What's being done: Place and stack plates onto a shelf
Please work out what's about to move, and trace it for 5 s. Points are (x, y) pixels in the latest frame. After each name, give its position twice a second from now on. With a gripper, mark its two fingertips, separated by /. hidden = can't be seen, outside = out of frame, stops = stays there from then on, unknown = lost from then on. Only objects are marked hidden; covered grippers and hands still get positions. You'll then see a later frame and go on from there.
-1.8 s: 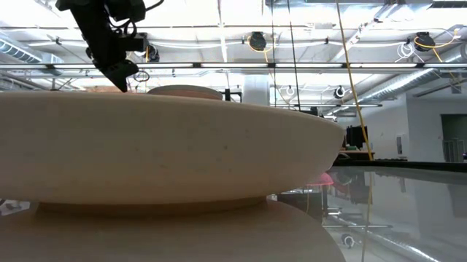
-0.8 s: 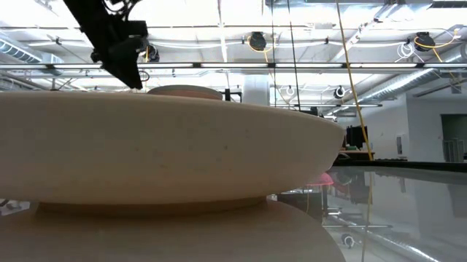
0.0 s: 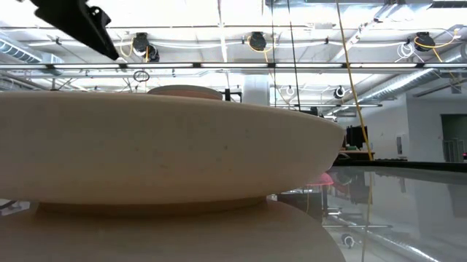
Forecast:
opaque pink plate: hidden hidden hidden hidden hidden hidden (180, 64) (195, 39) (197, 53) (189, 73) (186, 78)
robot's left gripper: (119, 59)/(108, 54) (108, 94)/(84, 99) (119, 137)/(93, 148) (124, 162)/(101, 172) (118, 165)/(117, 166) (115, 130)/(113, 131) (132, 64)/(130, 64) (165, 33)/(164, 33) (175, 56)/(175, 57) (171, 75)/(171, 75) (171, 78)/(171, 78)

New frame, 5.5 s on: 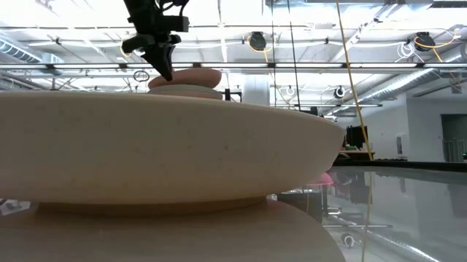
translucent pink plate: (286, 167) (286, 167) (286, 167) (286, 167) (286, 167) (286, 167) (286, 167) (286, 167) (288, 165) hidden (296, 110)
robot's left gripper: (170, 80)/(170, 80) (173, 85)/(171, 86) (179, 76)/(175, 81) (177, 55)/(177, 61) (184, 36)/(185, 30) (220, 20)/(222, 13) (217, 34)/(219, 28) stops
robot's right gripper: outside outside outside/(355, 1) (343, 50)/(331, 53) (335, 110)/(328, 108) (327, 139)/(322, 136) (318, 161)/(313, 156) (312, 174)/(308, 169) (309, 172)/(309, 172) (306, 144)/(306, 144) (324, 99)/(324, 99)

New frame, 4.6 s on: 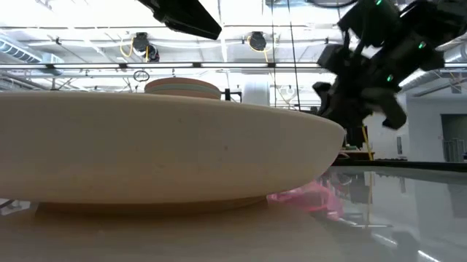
translucent pink plate: hidden (296, 110) (301, 86) (296, 73) (291, 64) (288, 63) (286, 65) (283, 67) (282, 57) (270, 37) (238, 13)
robot's left gripper: (217, 36)/(220, 31) (221, 32)/(219, 24) (242, 39)/(228, 38) (247, 63)/(231, 66) (245, 60)/(239, 61) (242, 61)/(241, 61) (241, 58)/(241, 58) (238, 62)/(238, 62) (251, 46)/(250, 46) (239, 8)/(239, 8) outside
robot's right gripper: (308, 136)/(308, 136) (327, 89)/(327, 89) (348, 58)/(348, 58) (346, 42)/(346, 42) (340, 27)/(340, 27) (341, 28)/(341, 28) (338, 9)/(322, 18) outside/(324, 9) (343, 6)/(327, 19) (343, 28)/(331, 38) (345, 33)/(332, 43)

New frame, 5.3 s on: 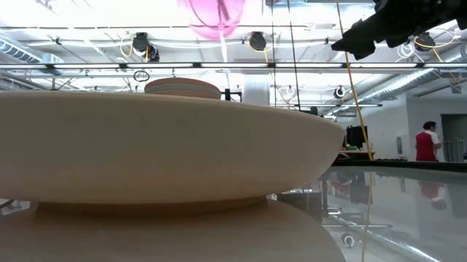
translucent pink plate: (212, 0) (175, 12) (139, 60) (132, 73) (125, 86) hidden hidden hidden hidden hidden hidden
robot's left gripper: outside (164, 2)/(165, 2) (139, 53)/(139, 53) (133, 76)/(133, 77) (125, 89)/(125, 90) (118, 91)/(119, 94) (111, 81)/(120, 92) (114, 77)/(126, 85) (133, 61)/(143, 58) (139, 44)/(136, 35) (140, 41)/(119, 29)
robot's right gripper: (346, 36)/(333, 46) (346, 37)/(333, 47) (346, 37)/(333, 47) (346, 37)/(333, 47) (346, 37)/(334, 47) (346, 37)/(334, 47) (347, 39)/(334, 48) (347, 39)/(334, 49) (350, 46)/(337, 56) (346, 44)/(330, 56) (351, 42)/(326, 53)

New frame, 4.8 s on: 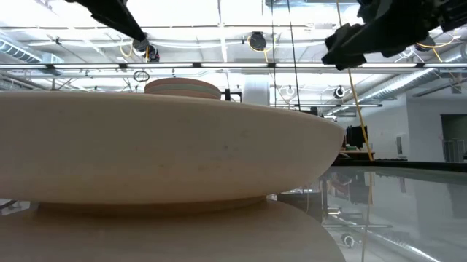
beige plate: (157, 149) (157, 149) (165, 149) (186, 131) (215, 99) (242, 56) (240, 13) (229, 0) (224, 0) (211, 0) (195, 40)
robot's left gripper: (144, 39)/(132, 26) (133, 39)/(106, 23) (137, 36)/(111, 19) (140, 35)/(118, 20) (141, 35)/(119, 21) (132, 67)/(116, 64) (139, 58)/(126, 50) (140, 58)/(128, 48) (142, 58)/(132, 49) (146, 60)/(139, 52) (146, 60)/(139, 53)
robot's right gripper: (346, 49)/(326, 60) (374, 73)/(336, 80) (375, 141)/(321, 132) (356, 171)/(345, 168) (324, 146)/(323, 145) (332, 65)/(331, 65) (282, 16)/(282, 16) outside outside outside (203, 47)/(203, 47)

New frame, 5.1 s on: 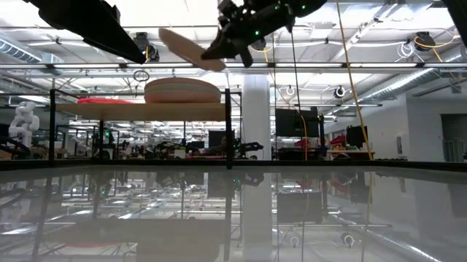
beige plate: (192, 49) (193, 69) (192, 76) (190, 80) (190, 82) (190, 82) (190, 82) (190, 82) (186, 83) (182, 83) (182, 83)
robot's left gripper: (146, 60)/(139, 53) (146, 60)/(139, 53) (145, 61)/(138, 53) (145, 61)/(138, 53) (146, 61)/(138, 52) (155, 49)/(149, 38) (157, 45)/(154, 31) (157, 45)/(153, 32) (156, 46)/(153, 33) (159, 41)/(155, 32) outside
robot's right gripper: (202, 55)/(202, 55) (203, 73)/(203, 73) (204, 74)/(203, 73) (203, 74)/(201, 70) (205, 51)/(203, 48) (243, 16)/(240, 18) (237, 53)/(237, 53) (232, 83)/(232, 83) (225, 83)/(225, 83) (234, 58)/(234, 58) (279, 15)/(279, 15)

